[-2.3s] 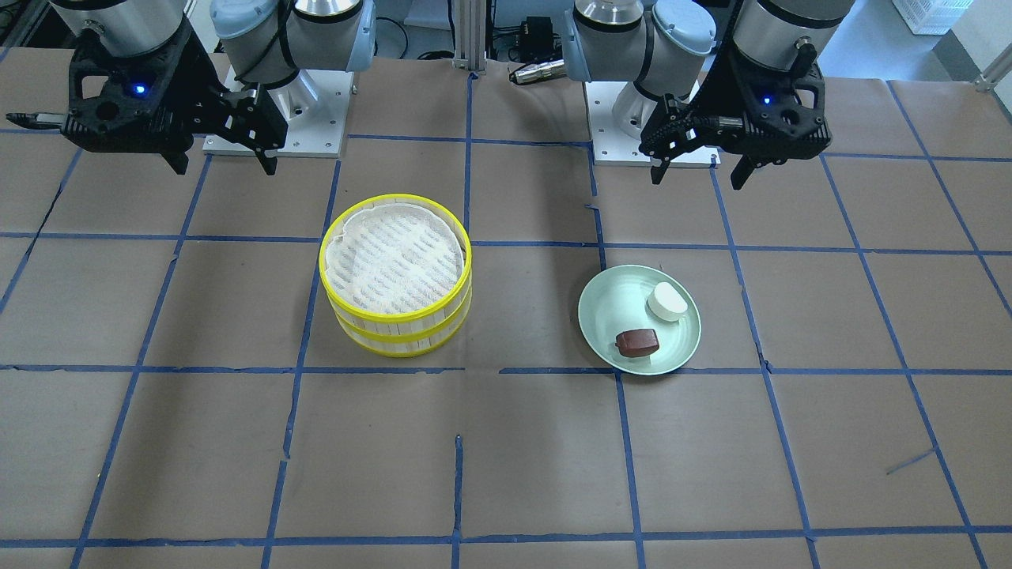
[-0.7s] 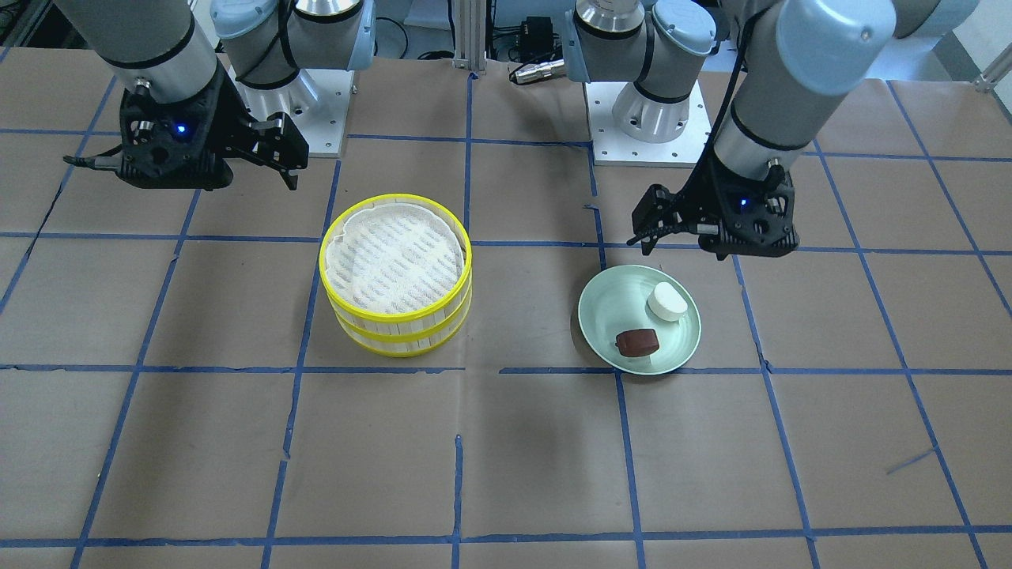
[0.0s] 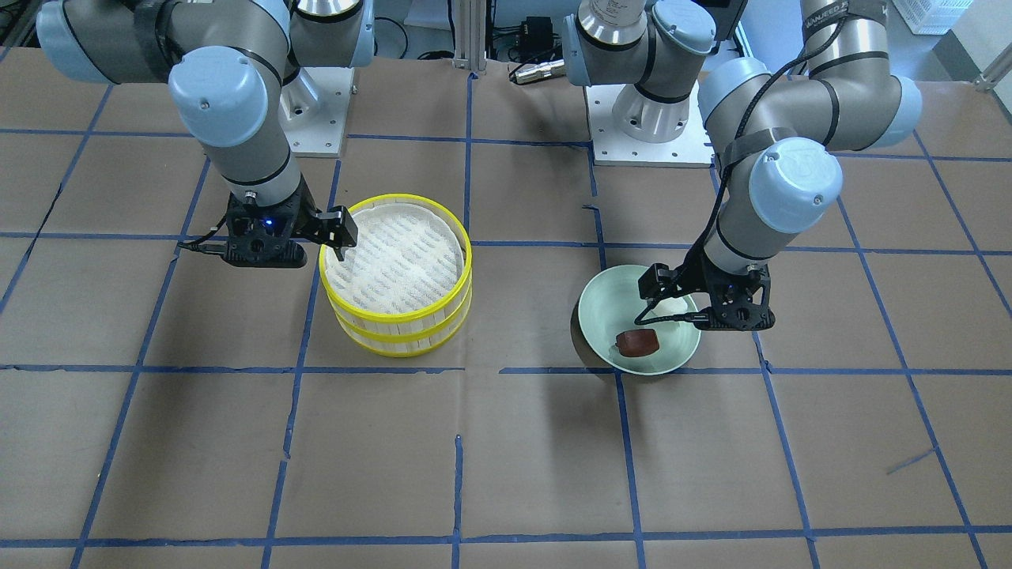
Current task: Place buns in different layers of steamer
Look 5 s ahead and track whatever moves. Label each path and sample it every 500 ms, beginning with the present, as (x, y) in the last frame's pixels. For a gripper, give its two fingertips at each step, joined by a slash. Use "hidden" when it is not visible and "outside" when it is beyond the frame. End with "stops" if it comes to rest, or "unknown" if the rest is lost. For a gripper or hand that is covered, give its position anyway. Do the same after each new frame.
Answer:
yellow-rimmed steamer layer with white liner: (395, 266) (395, 266) (395, 266) (394, 265) (389, 260) (326, 259) (240, 259) (205, 259) (200, 258) (203, 257) (228, 260)
white bun: (667, 300) hidden hidden hidden hidden hidden (541, 288) hidden hidden hidden (440, 307)
robot's left gripper: (708, 304)/(650, 304) (712, 313)/(658, 312) (699, 313)/(652, 316) (676, 310)/(663, 312) (688, 312)/(683, 313) (688, 293)/(682, 293) (581, 285)/(577, 285) (468, 303)/(464, 304) (431, 293)/(423, 295) (459, 291)/(416, 298) (600, 338)/(540, 344)
robot's right gripper: (339, 254)/(278, 253) (349, 263)/(291, 263) (345, 264)/(299, 264) (328, 265)/(320, 265) (321, 259)/(315, 259) (267, 252)/(261, 252) (160, 251)/(154, 250) (126, 249)/(120, 248) (128, 248)/(122, 248) (129, 248)/(123, 248) (139, 249)/(133, 249)

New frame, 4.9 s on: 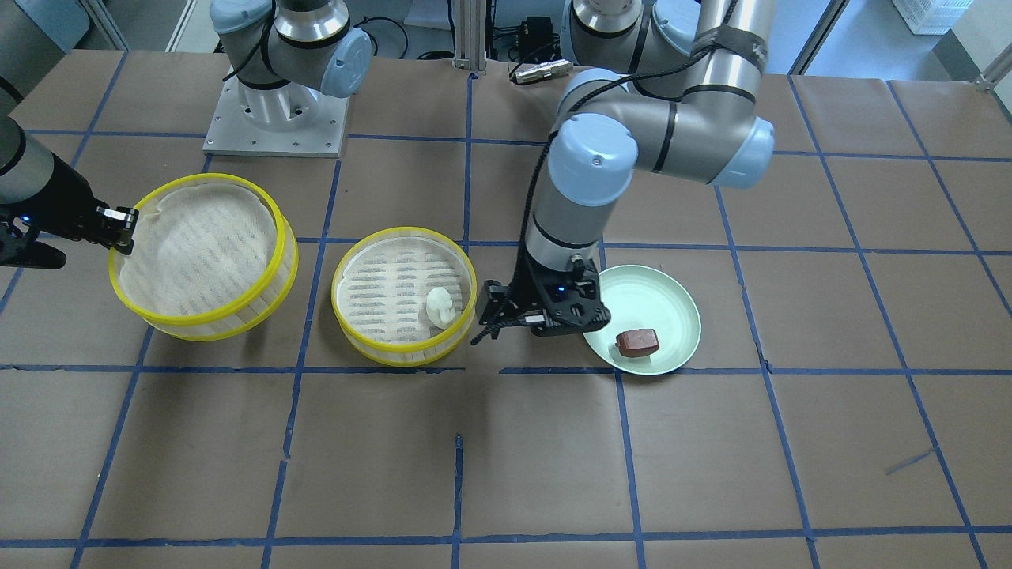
yellow-rimmed steamer layer with white liner: (204, 256) (287, 270) (336, 271) (379, 269) (398, 269) stops
robot's left gripper: (555, 327)/(496, 334) (724, 317)/(661, 323) (763, 231)/(695, 234) (739, 219)/(670, 221) (729, 215)/(655, 216) (729, 212)/(655, 213) (725, 211)/(652, 213) (724, 212)/(651, 213) (723, 215)/(650, 217) (689, 263)/(624, 263) (666, 317)/(607, 318)
robot's right gripper: (131, 248)/(125, 248) (203, 260)/(197, 260) (301, 270)/(295, 270) (318, 269)/(312, 269) (327, 269)/(321, 269) (328, 271)/(323, 271) (329, 271)/(324, 271) (331, 269)/(323, 269) (342, 265)/(283, 266) (298, 214)/(220, 212) (289, 200)/(207, 195)

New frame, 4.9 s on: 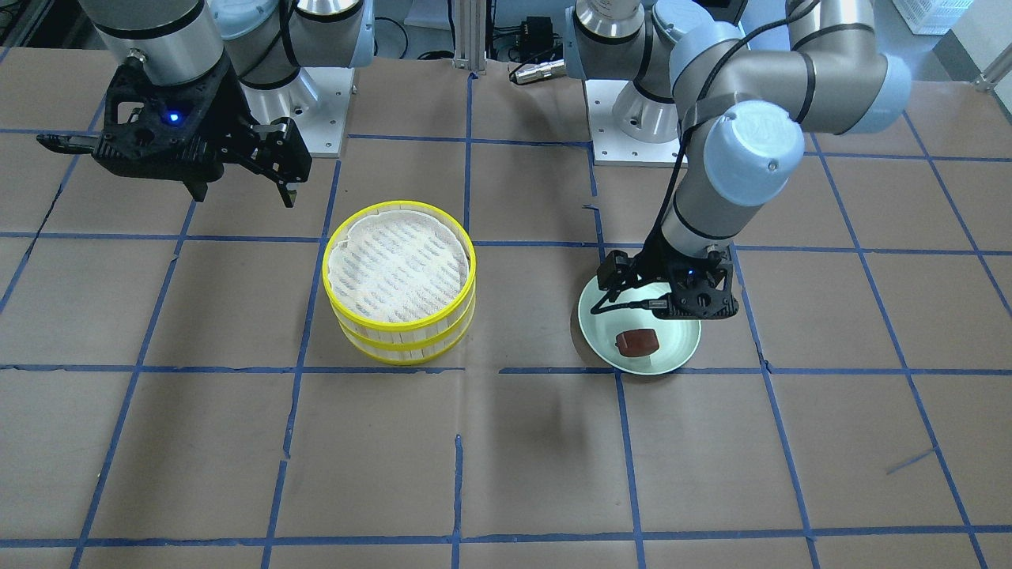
brown bun: (637, 341) (637, 341) (637, 341) (637, 341) hidden hidden hidden (400, 272) (378, 258) (367, 251) (362, 248)
robot's left gripper: (673, 296)/(612, 296) (664, 341)/(609, 343) (675, 345)/(621, 348) (671, 346)/(618, 349) (653, 350)/(631, 352) (654, 352)/(646, 353) (558, 320)/(550, 322) (432, 272)/(423, 274) (397, 271)/(368, 277) (439, 281)/(374, 280) (610, 295)/(541, 284)

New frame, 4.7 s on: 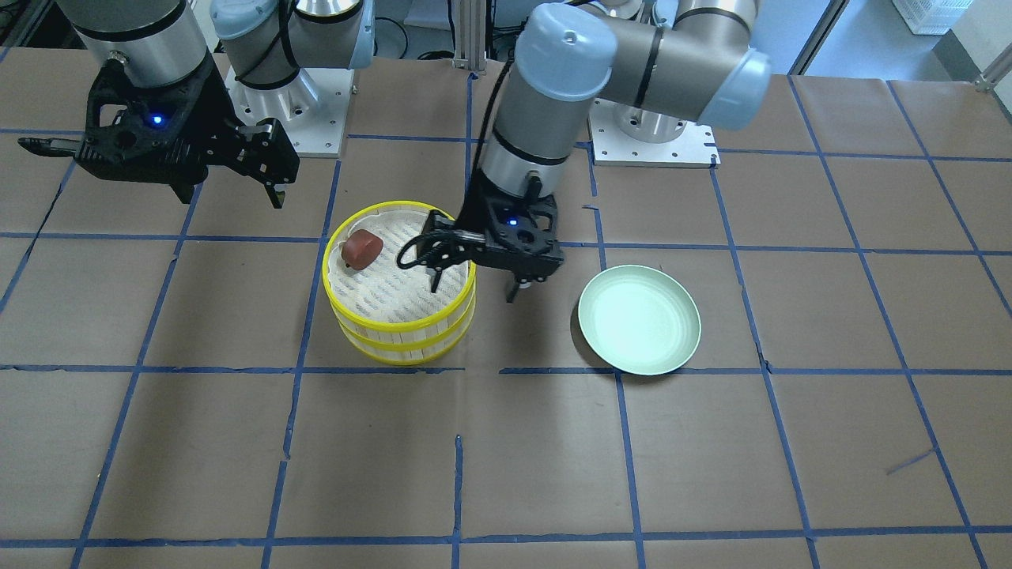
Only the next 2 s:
robot's left gripper: (498, 296)/(430, 288) (689, 264)/(621, 256) (772, 201)/(701, 202) (774, 196)/(702, 197) (752, 189)/(677, 192)

